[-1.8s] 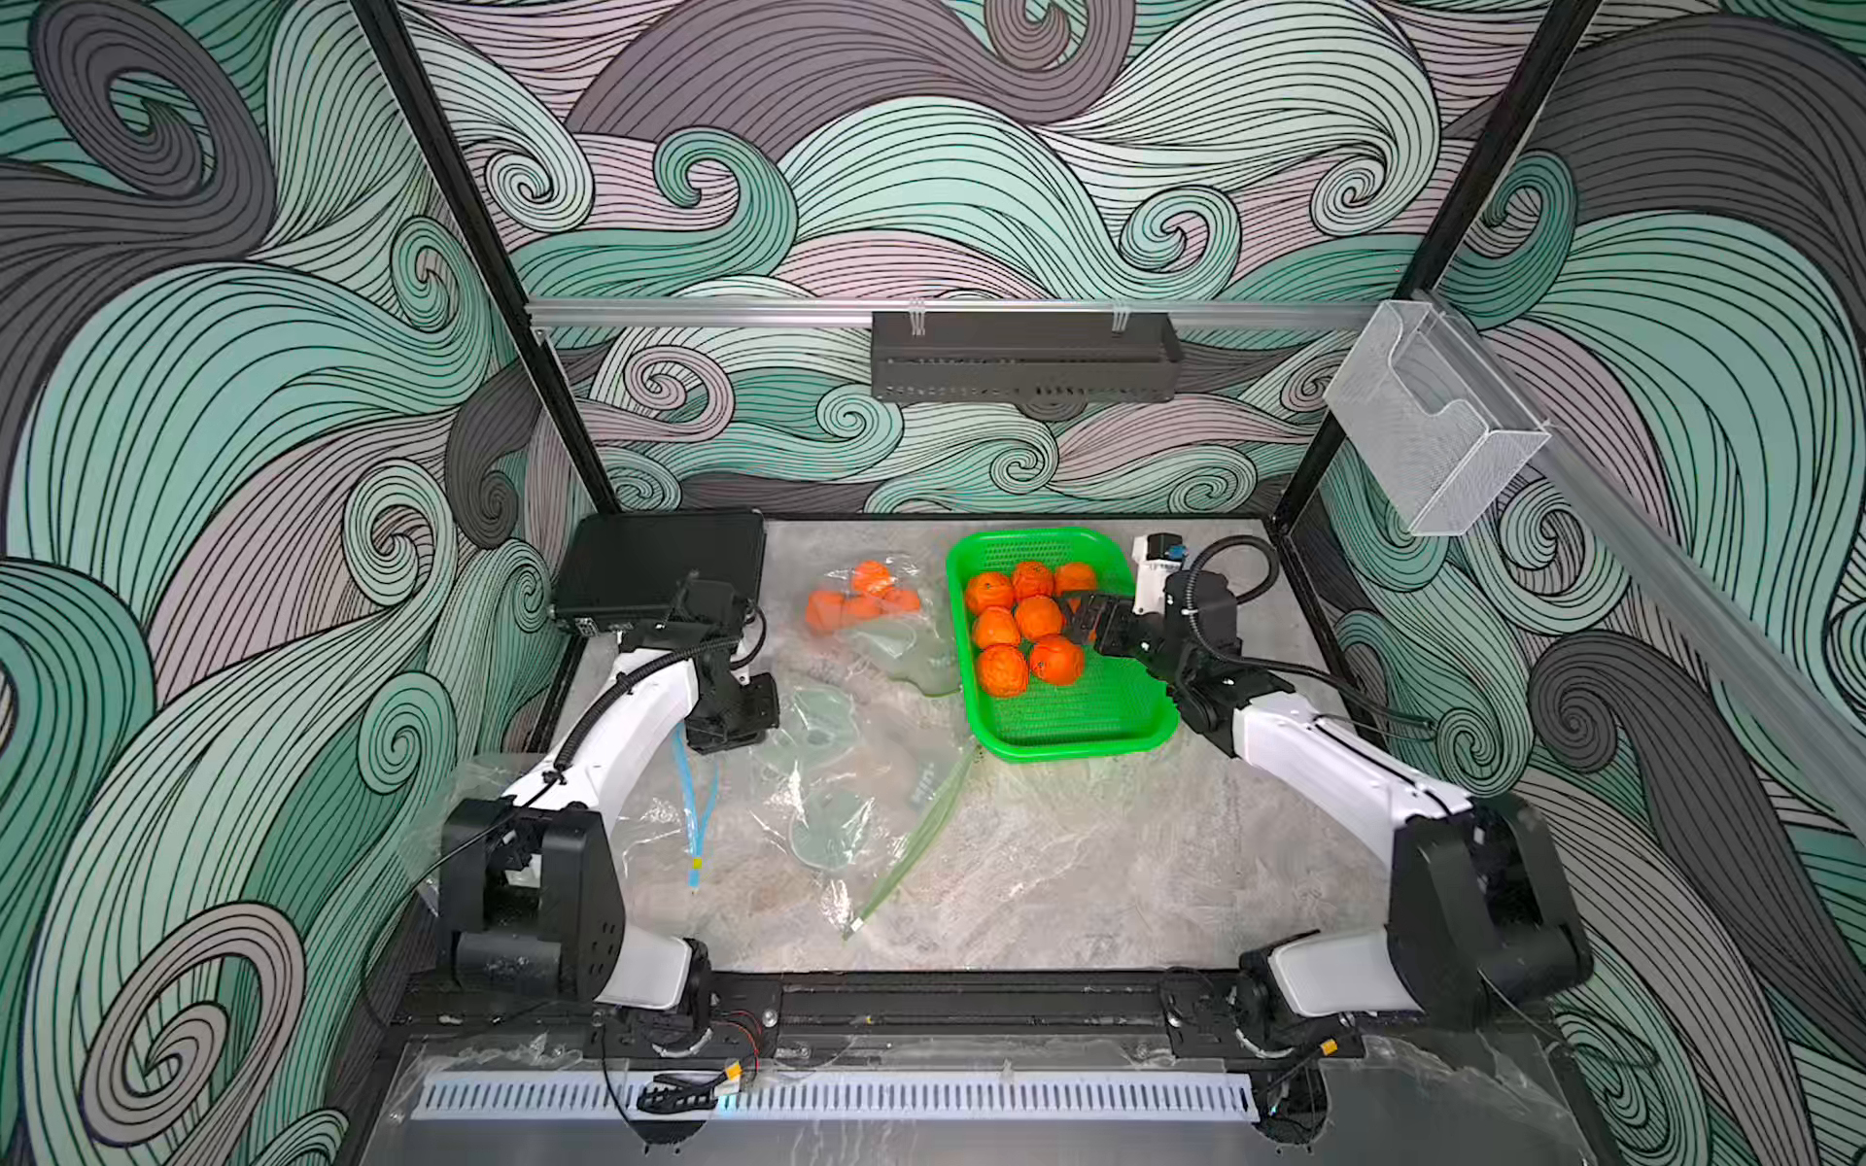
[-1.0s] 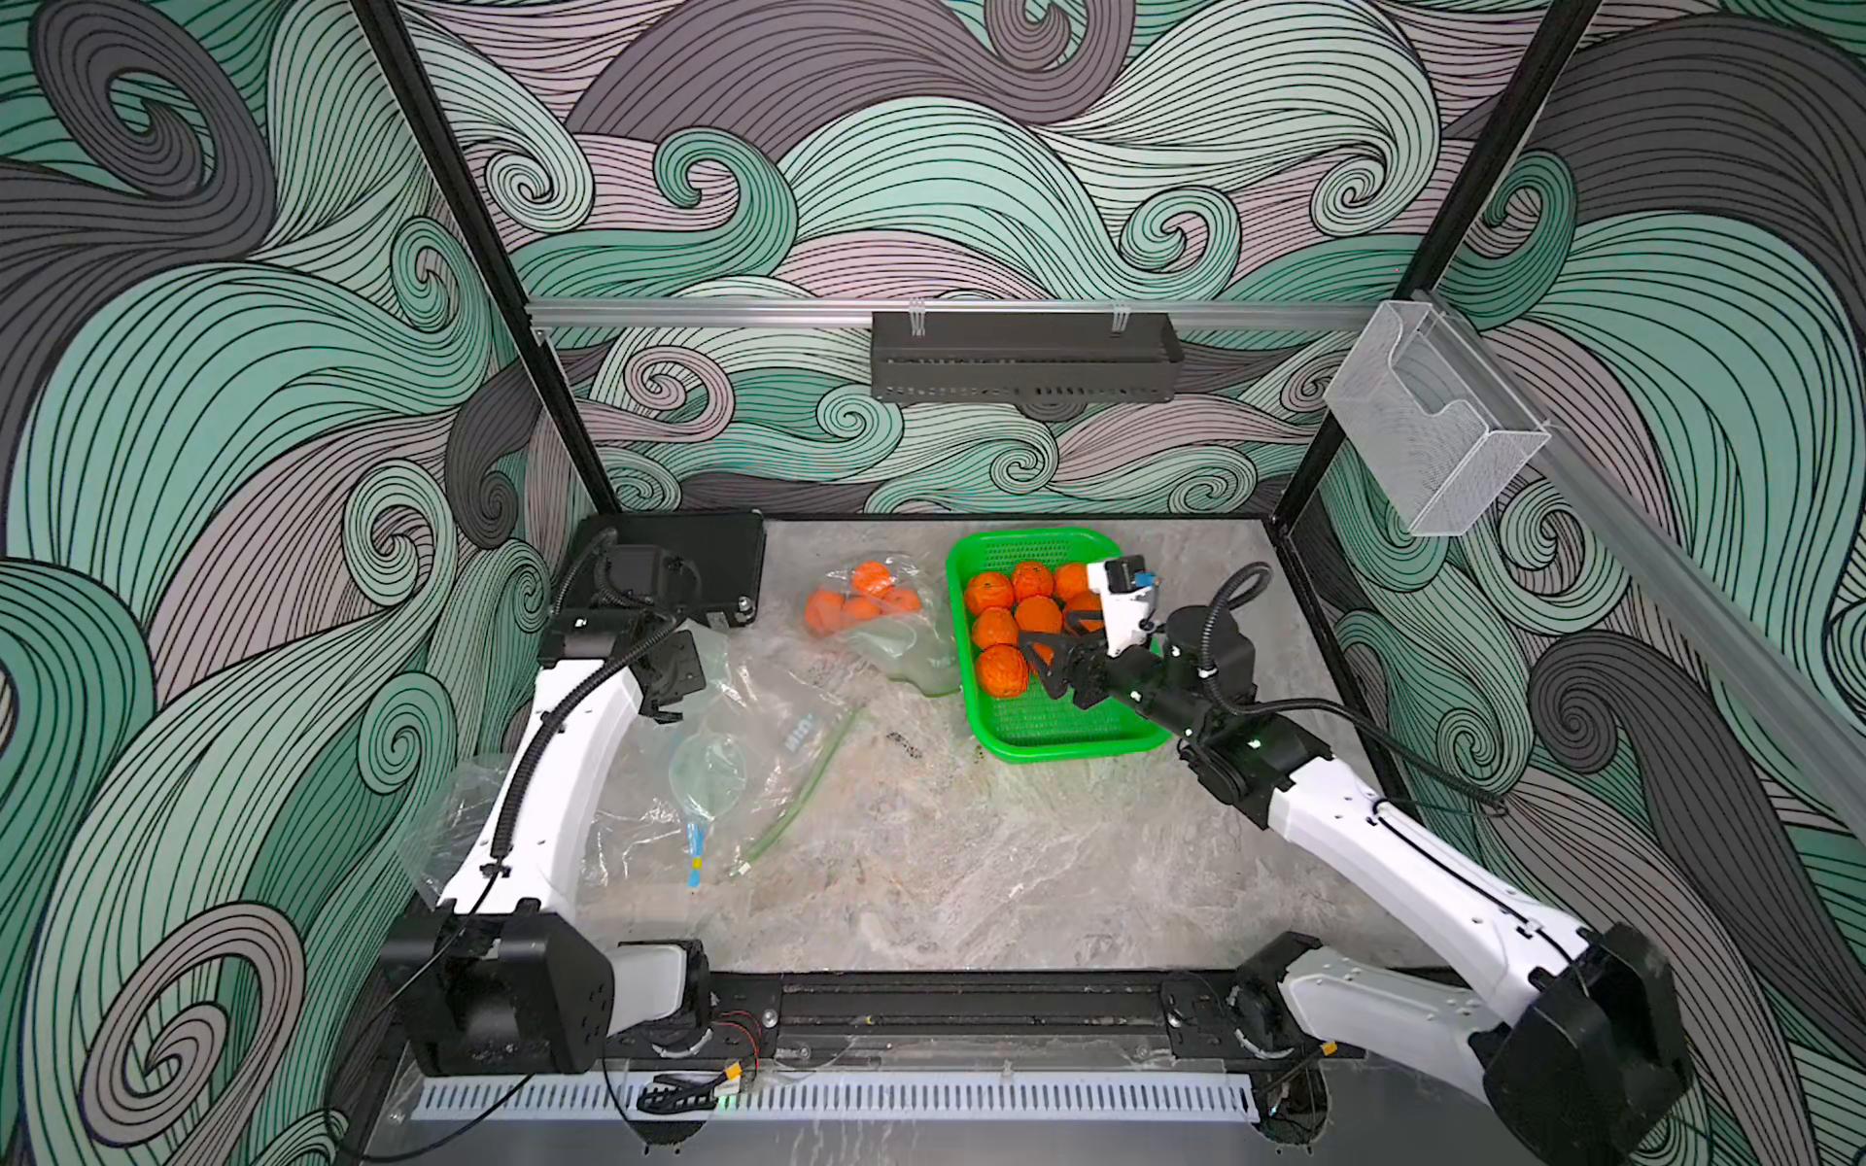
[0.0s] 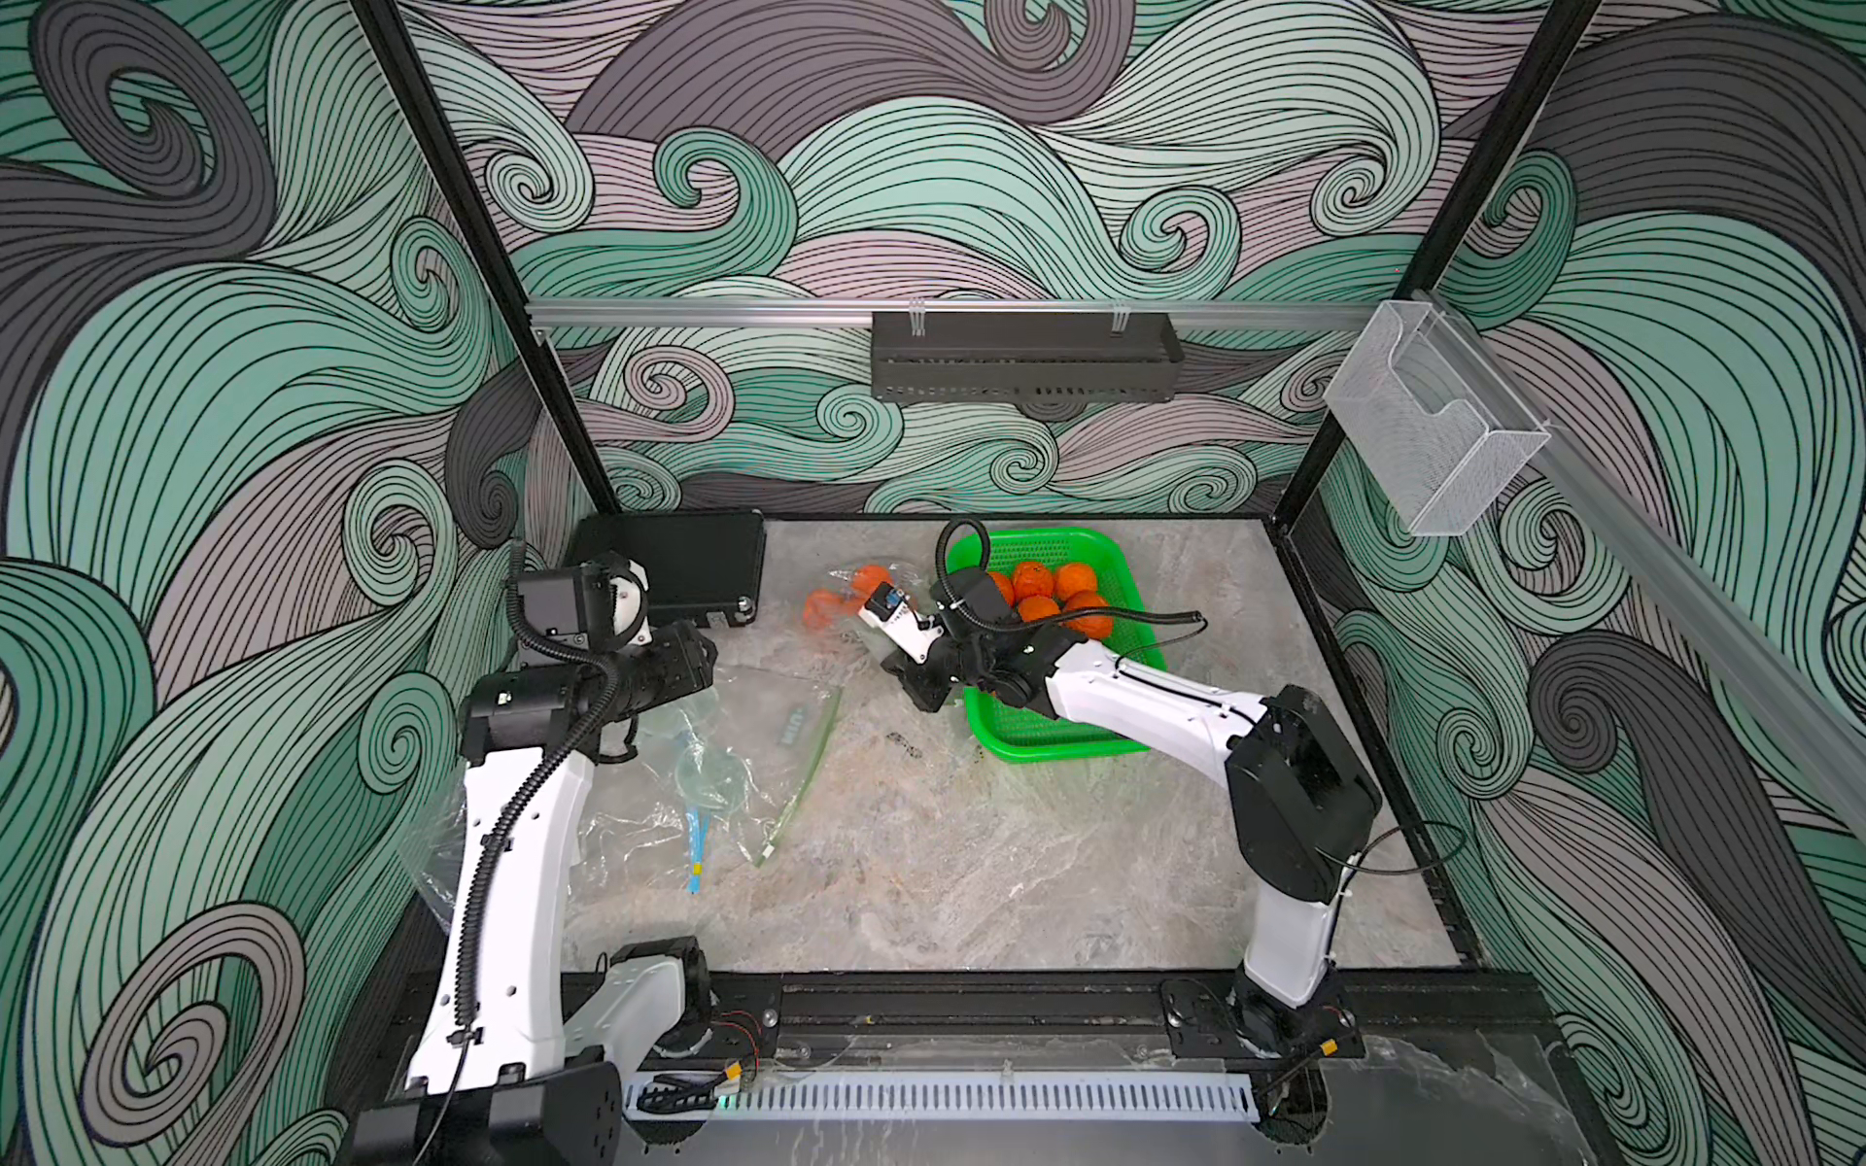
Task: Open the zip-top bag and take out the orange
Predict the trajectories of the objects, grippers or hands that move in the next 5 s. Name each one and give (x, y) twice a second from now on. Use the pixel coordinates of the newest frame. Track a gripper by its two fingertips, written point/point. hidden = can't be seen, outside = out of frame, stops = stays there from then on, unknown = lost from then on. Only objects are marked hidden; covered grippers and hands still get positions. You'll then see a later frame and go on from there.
clear zip-top bag with green print: (883, 621) (896, 688) (908, 726) (913, 736) (913, 730) (908, 712) (901, 699) (903, 704) (904, 713) (905, 735) (906, 758)
orange: hidden (881, 697) (886, 709) (889, 721) (894, 723) (891, 721) (881, 718) (882, 719) (886, 722) (897, 733) (909, 744)
orange: (825, 612) (836, 666) (841, 705) (839, 719) (837, 719) (832, 725) (825, 739) (825, 743) (826, 749) (832, 763) (838, 776)
orange: (860, 609) (864, 672) (868, 712) (867, 725) (869, 726) (867, 729) (861, 735) (862, 736) (864, 742) (870, 762) (876, 782)
robot's left gripper: (668, 665)/(712, 649) (754, 606)/(797, 630) (858, 627)/(871, 686) (897, 652)/(901, 693) (908, 675)/(908, 677) (882, 633)/(883, 634) (877, 631)/(877, 632) (874, 640)/(875, 642) (869, 642)/(869, 643) (868, 643)/(868, 644) (826, 582)/(859, 636)
robot's right gripper: (884, 665)/(885, 665) (885, 671)/(885, 671) (910, 709)/(910, 709) (913, 712)/(913, 712) (921, 725)/(921, 724) (970, 723)/(983, 677) (1002, 778)/(1021, 732) (1024, 741)/(1051, 705) (1023, 746)/(1039, 722) (1029, 732)/(1029, 732) (1029, 722)/(1029, 721)

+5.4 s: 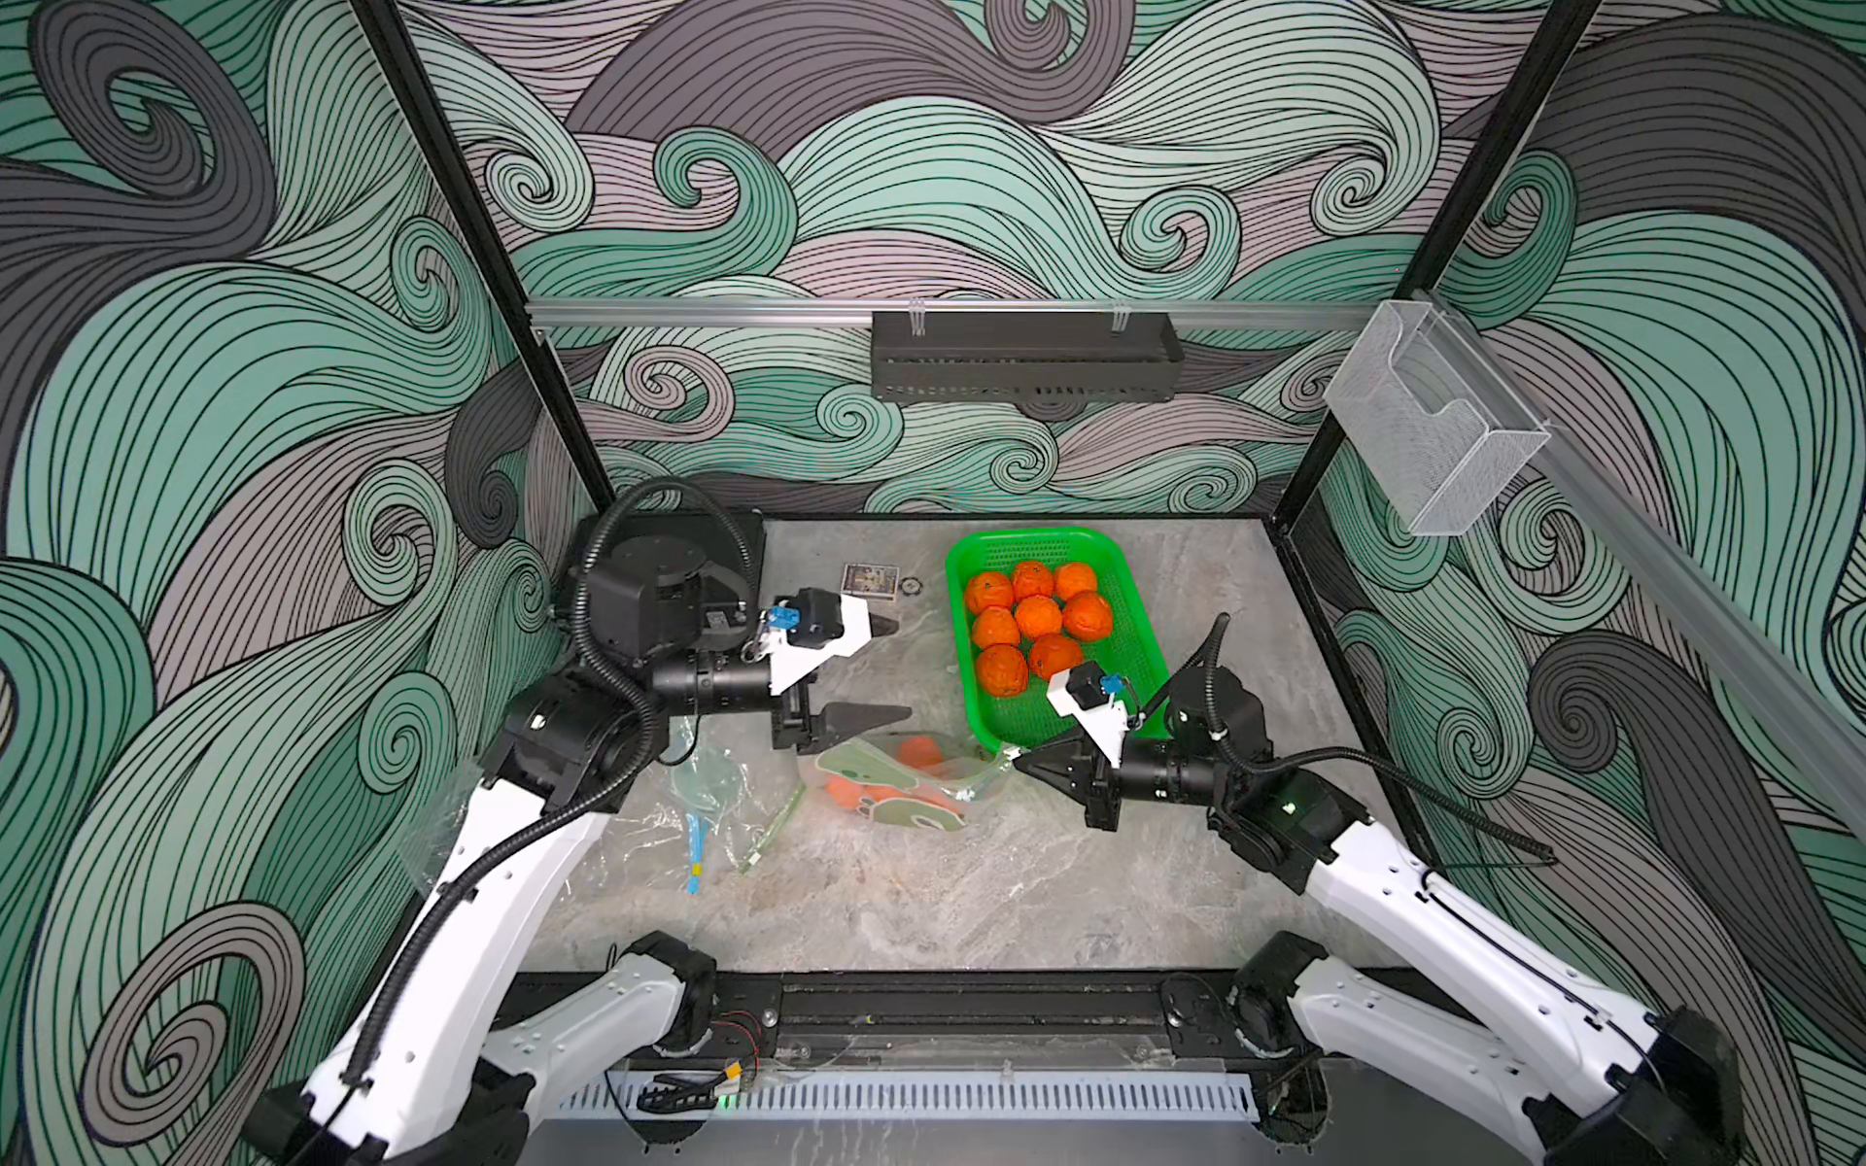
orange: (918, 752) hidden hidden hidden hidden hidden hidden hidden hidden hidden (943, 793)
robot's left gripper: (901, 631)/(911, 706) (1006, 713)/(1001, 780) (1003, 754)/(999, 792) (988, 767)/(988, 769) (979, 769)/(979, 771) (976, 772)/(976, 774) (988, 743)/(985, 793) (996, 747)/(993, 787) (995, 776)/(995, 779) (993, 758)/(993, 761) (939, 747)/(940, 750)
robot's right gripper: (1014, 762)/(1015, 762) (1016, 776)/(1016, 776) (1017, 781)/(1018, 781) (1019, 786)/(1023, 769) (1022, 808)/(1029, 763) (1019, 777)/(1019, 777) (1016, 781)/(1016, 780) (1016, 782)/(1016, 781) (1015, 782)/(1015, 782) (1026, 764)/(1026, 763) (1045, 737)/(1045, 737)

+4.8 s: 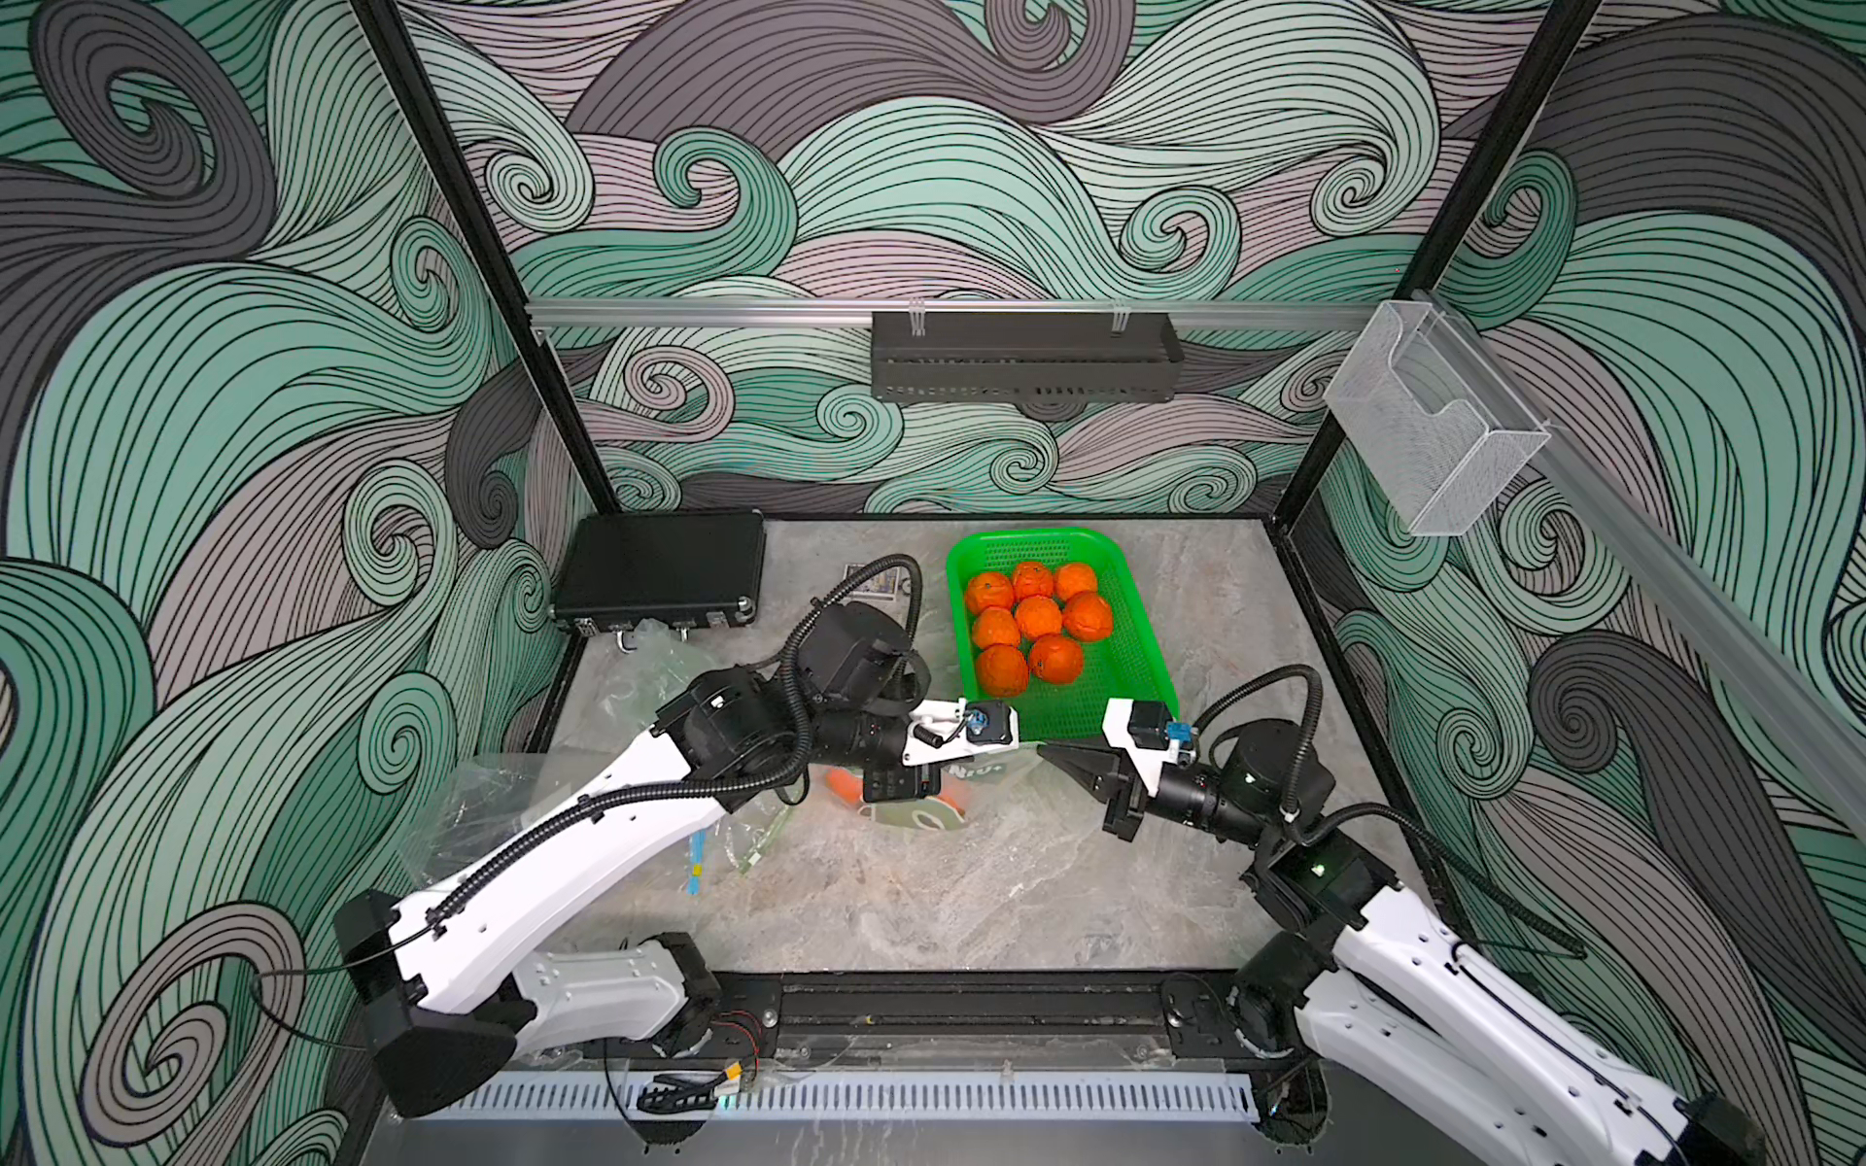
clear zip-top bag with green print: (915, 778) (924, 781) (924, 787) (918, 796) (909, 816) (906, 830) (907, 831) (907, 831) (907, 816) stops
orange: (945, 793) (942, 793) (942, 802) (942, 807) (925, 840) (915, 862) (915, 863) (915, 863) (927, 842) stops
orange: (845, 781) hidden (854, 816) (845, 828) stops
orange: (883, 799) (892, 802) (889, 813) (883, 828) (876, 842) stops
robot's left gripper: (963, 745)/(963, 749) (913, 752)/(914, 755) (870, 763)/(871, 766) (844, 773)/(845, 777) (822, 789)/(822, 793) (804, 802)/(805, 805) (806, 802)/(807, 806) (808, 802)/(809, 805) (823, 792)/(824, 795) stops
robot's right gripper: (1040, 743)/(1040, 743) (1048, 733)/(1048, 733) (1053, 726)/(1053, 726) (1056, 724)/(1056, 724) (1066, 711)/(1066, 710) (1041, 737)/(1049, 712) (1000, 826)/(996, 783) (995, 817)/(995, 816) (1016, 779)/(1016, 778) stops

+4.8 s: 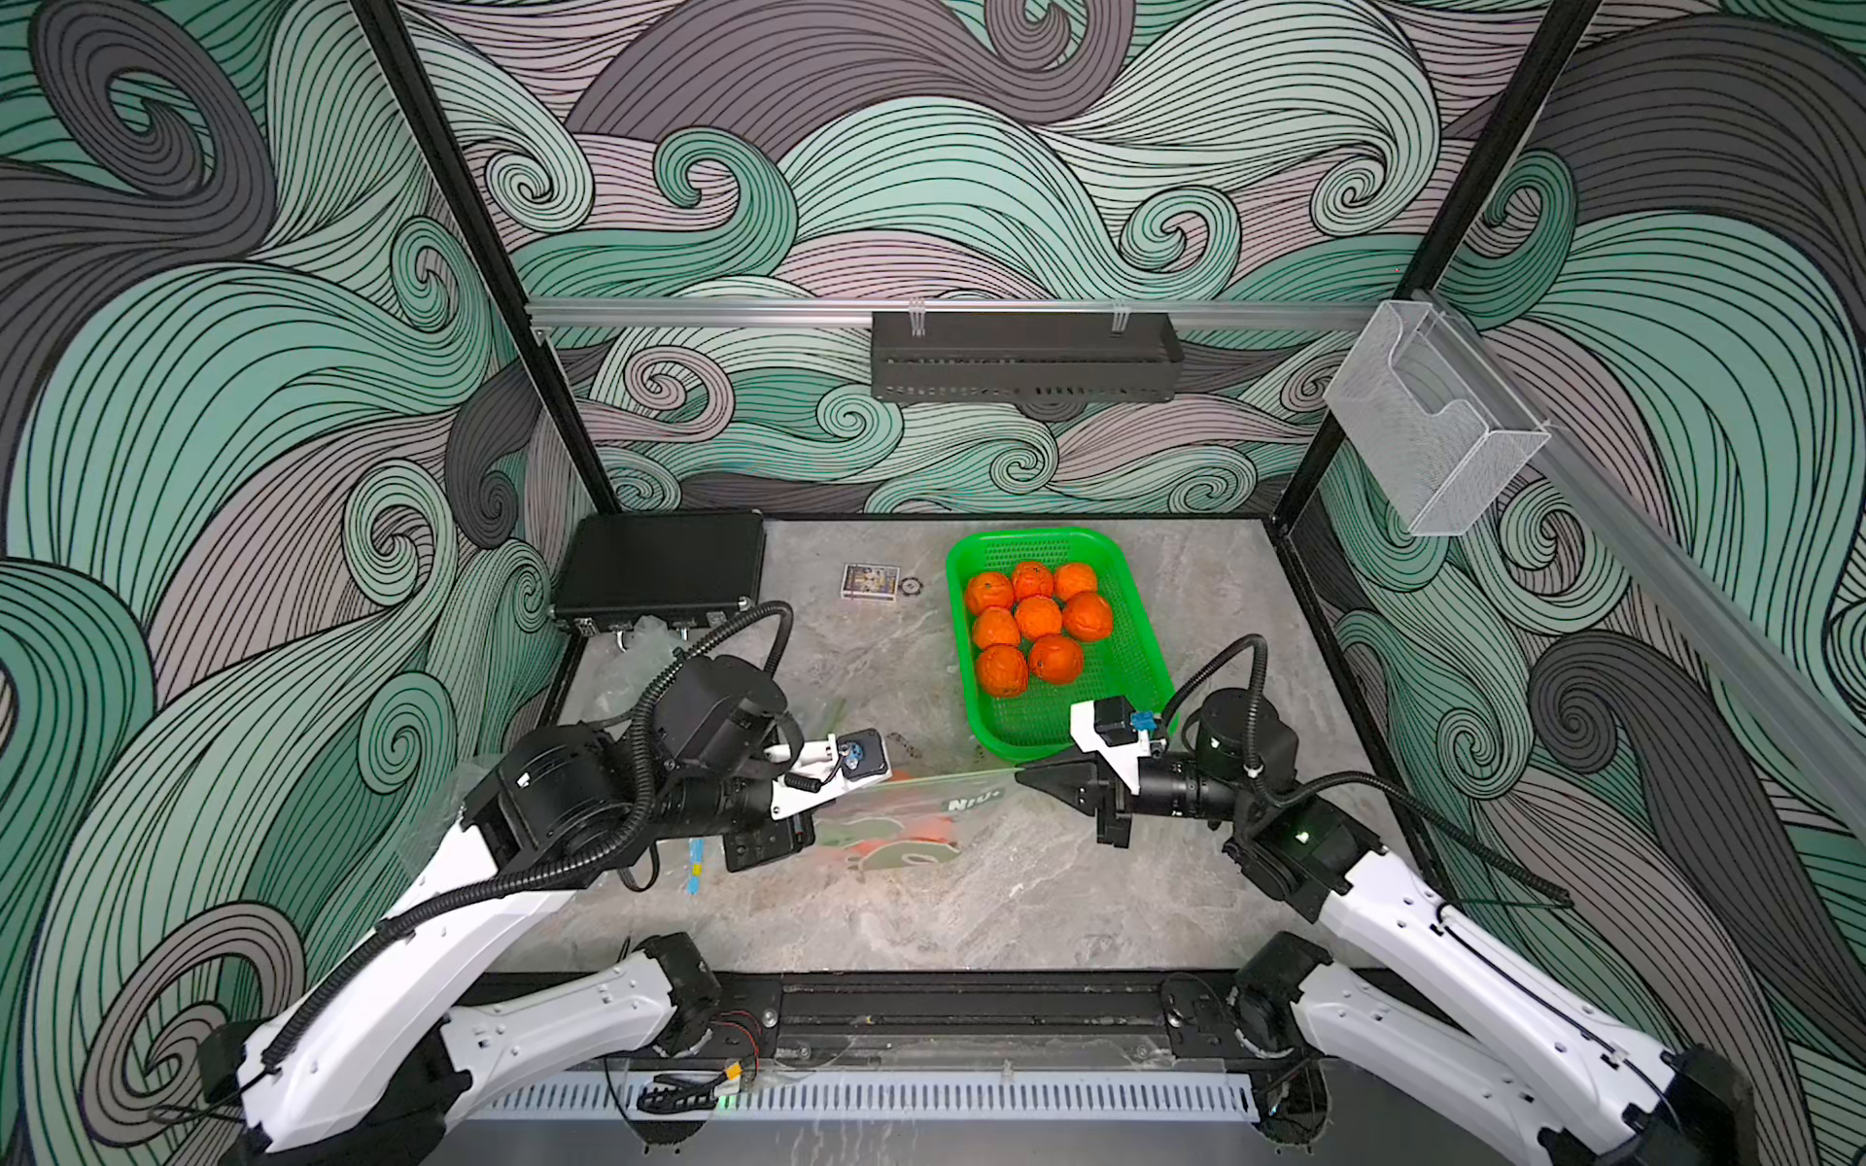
clear zip-top bag with green print: (907, 813) (903, 811) (904, 817) (907, 820) (899, 795) (888, 746) (893, 703) (924, 755) (929, 768) stops
orange: (927, 840) (927, 835) (931, 835) (933, 835) (929, 820) (920, 775) (913, 695) hidden hidden hidden hidden
robot's left gripper: (824, 790)/(825, 794) (818, 792)/(818, 795) (824, 754)/(840, 841) (917, 740)/(927, 794) (917, 776)/(921, 792) (859, 633)/(860, 633) (906, 725)/(907, 726) (958, 768)/(959, 769) (965, 774)/(965, 775) (966, 770)/(967, 770) (963, 746)/(964, 746)
robot's right gripper: (1017, 771)/(1017, 770) (1020, 765)/(1020, 764) (1015, 767)/(1015, 767) (1013, 779)/(1013, 779) (1013, 781)/(1013, 781) (1023, 773)/(1038, 720) (1035, 737)/(1048, 715) (986, 746)/(986, 746) (980, 753)/(980, 753) (988, 787)/(988, 787) (1007, 798)/(1007, 797)

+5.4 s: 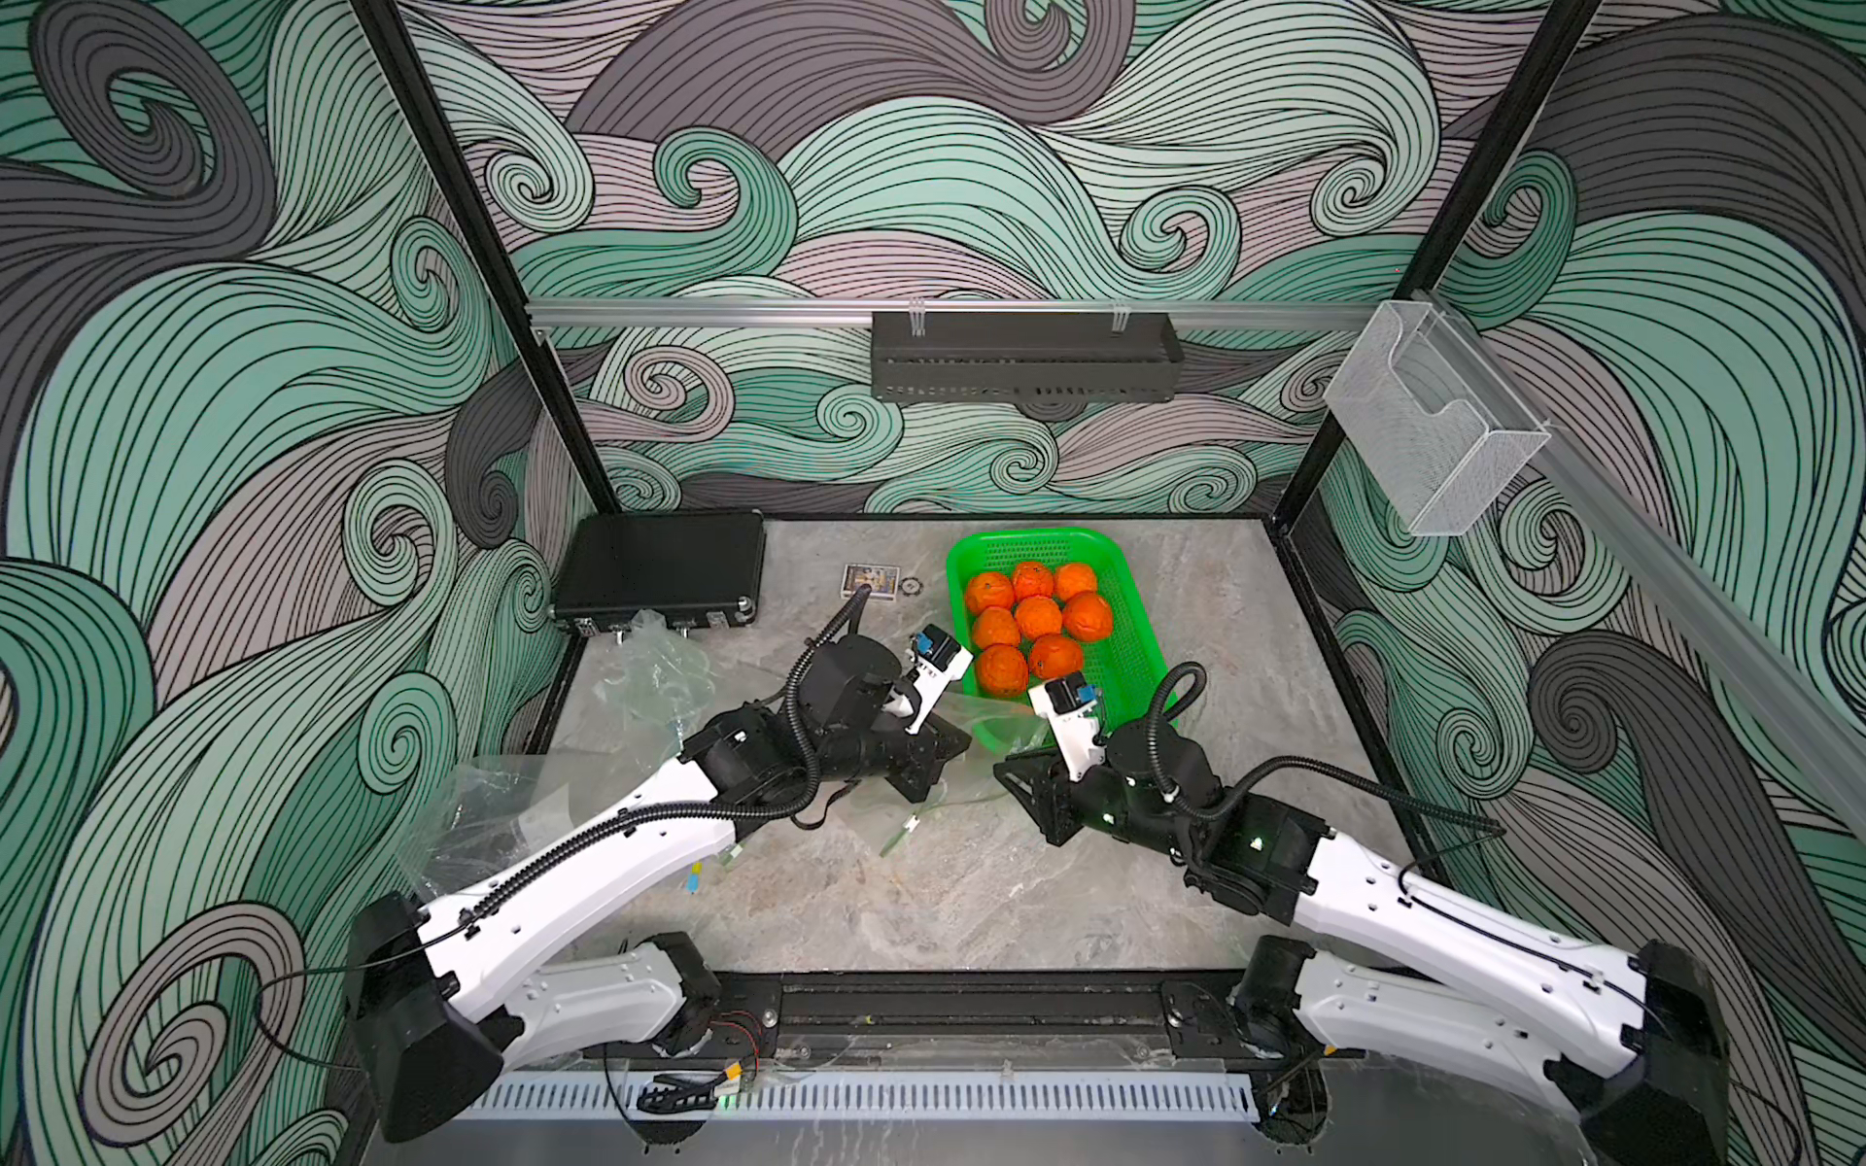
clear zip-top bag with green print: (936, 764) (933, 793) (907, 813) (909, 816) (912, 819) (907, 814) (889, 822) stops
orange: hidden hidden (918, 732) (921, 732) (929, 737) (919, 735) (898, 737) (907, 831) stops
orange: hidden hidden (878, 752) (880, 752) (886, 758) (873, 761) (851, 764) (853, 819) (850, 828) (847, 817) (847, 809)
orange: hidden hidden (878, 714) (878, 711) (886, 719) (876, 715) (851, 723) (891, 773) (914, 785) stops
robot's left gripper: (966, 740)/(967, 741) (936, 716)/(980, 746) (816, 656)/(887, 666) (857, 671)/(914, 679) (883, 689)/(909, 693) (881, 674)/(882, 674) (851, 678)/(853, 678) (843, 699)/(844, 699) (836, 698)/(836, 698) (829, 727)/(830, 727) (832, 722)/(833, 722)
robot's right gripper: (994, 770)/(1004, 764) (964, 785)/(974, 780) (955, 875)/(966, 854) (954, 880)/(965, 852) (953, 880)/(964, 852) (946, 871)/(958, 843) (943, 873)/(955, 849) (934, 863)/(948, 840) (924, 883)/(945, 843) (910, 859)/(936, 813) (883, 849)/(900, 810)

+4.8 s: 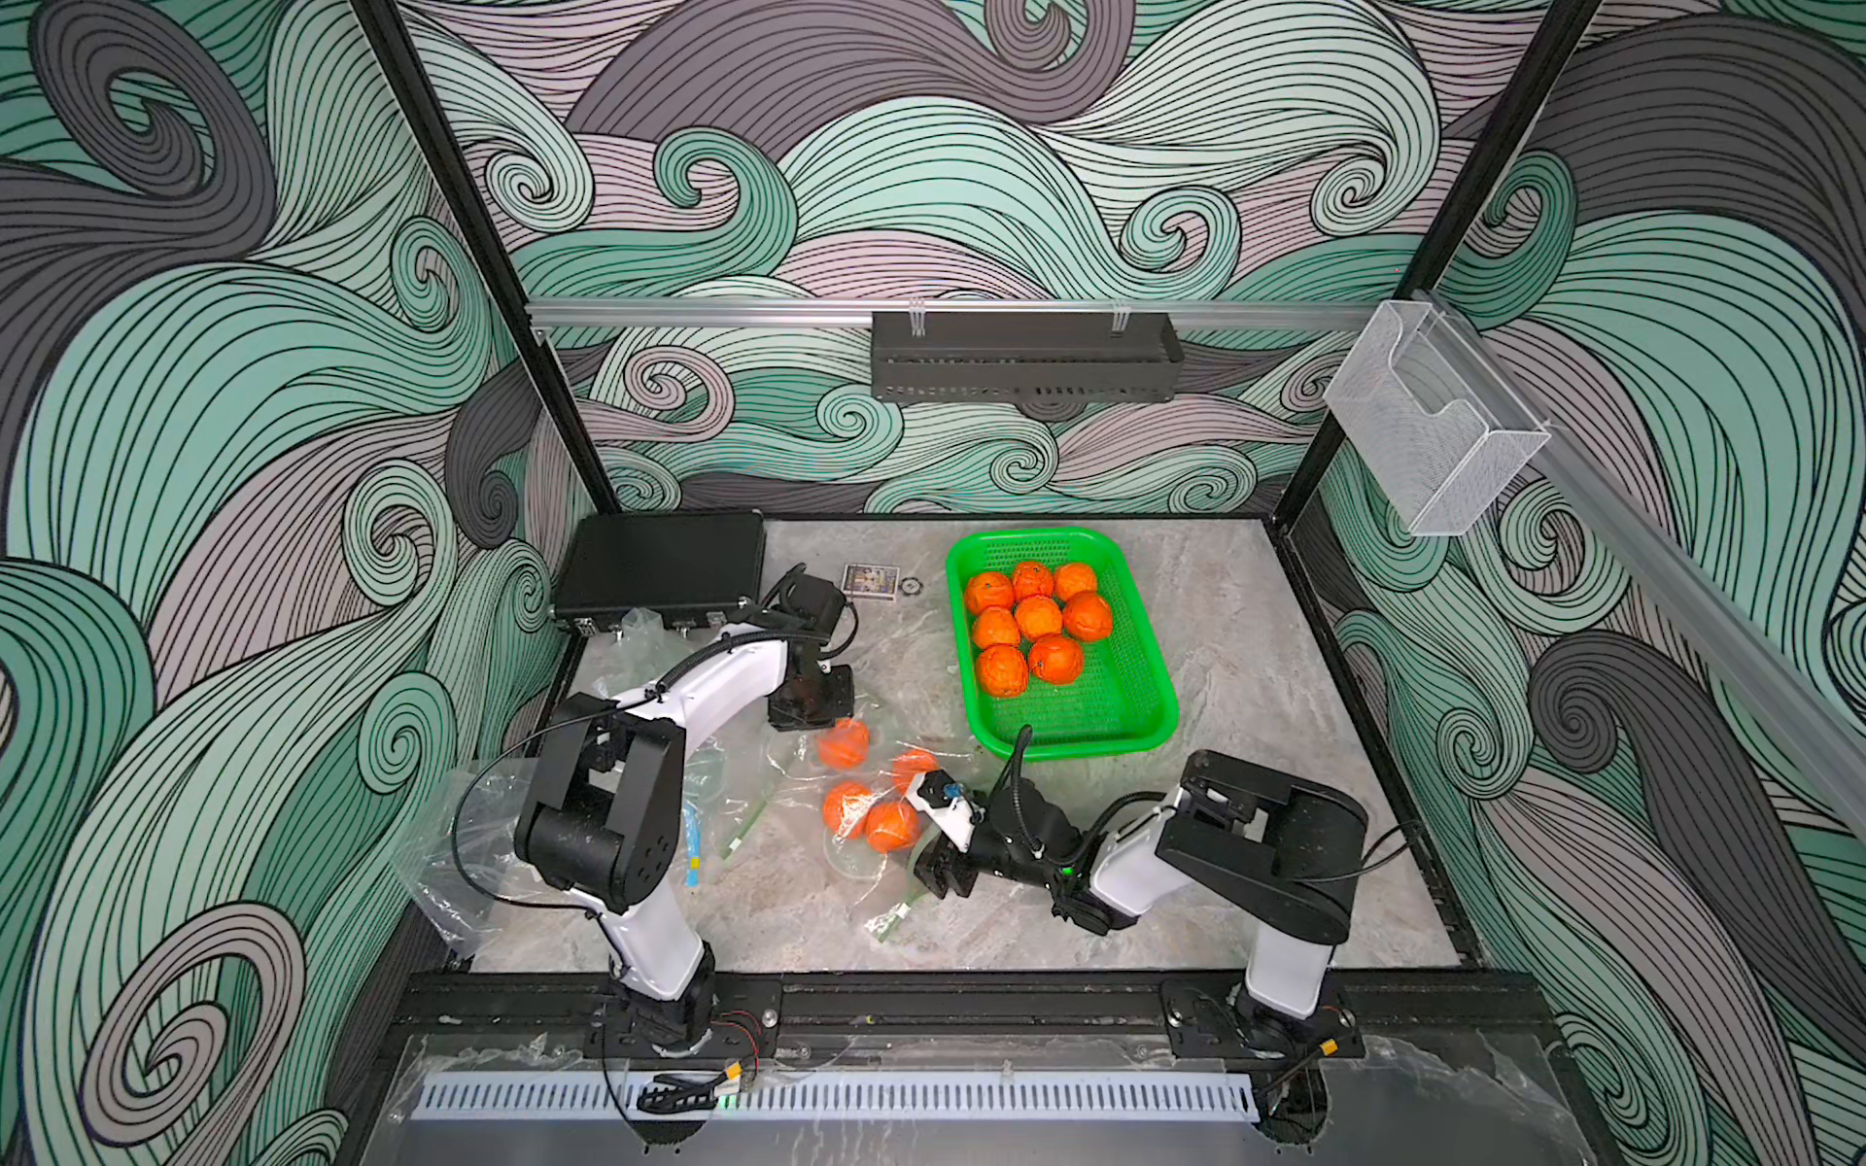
orange: (889, 825) (904, 840) (944, 831) (984, 823) (1044, 752) (1088, 681) (1103, 656) stops
robot's right gripper: (890, 853)/(914, 804) (901, 860)/(913, 829) (941, 874)/(953, 841) (985, 861)/(1003, 832) (1048, 733)/(1076, 717) (1097, 671)/(1129, 668) (1094, 658)/(1125, 655) (1088, 661)/(1122, 658) (1088, 642)/(1130, 639) (1050, 756)/(1057, 752) (977, 878)/(979, 875)

